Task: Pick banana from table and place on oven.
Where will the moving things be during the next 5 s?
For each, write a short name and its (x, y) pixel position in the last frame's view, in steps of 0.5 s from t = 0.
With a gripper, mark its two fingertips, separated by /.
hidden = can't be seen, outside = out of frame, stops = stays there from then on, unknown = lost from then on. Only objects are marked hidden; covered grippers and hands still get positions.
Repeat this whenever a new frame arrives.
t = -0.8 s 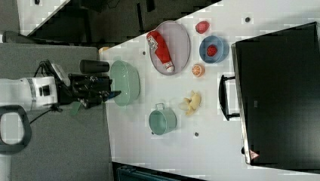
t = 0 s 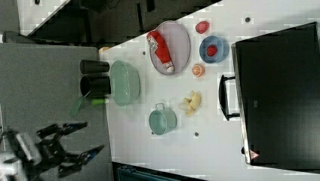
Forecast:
plush peeled banana: (191, 103) (191, 103) (191, 103) (191, 103) (193, 104) (194, 105) (181, 104) (157, 101) (132, 98) (155, 98) (222, 101)
black robot gripper: (87, 123)/(104, 146) (118, 115)/(133, 135) (149, 107)/(163, 125) (180, 99)/(192, 114) (186, 100)/(195, 112) (191, 103)/(197, 109) (179, 102)/(185, 107) (155, 98)/(161, 105) (130, 95)/(137, 103) (152, 95)/(160, 103) (218, 98)/(227, 106)

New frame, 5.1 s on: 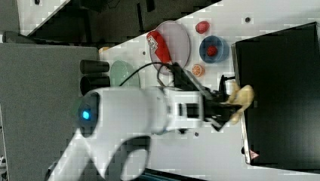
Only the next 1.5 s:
plush peeled banana: (238, 102) (254, 102) (269, 102) (269, 102)
black robot gripper: (234, 99)/(242, 107) (243, 100)/(256, 111) (248, 101)/(265, 114) (201, 89)/(227, 107)

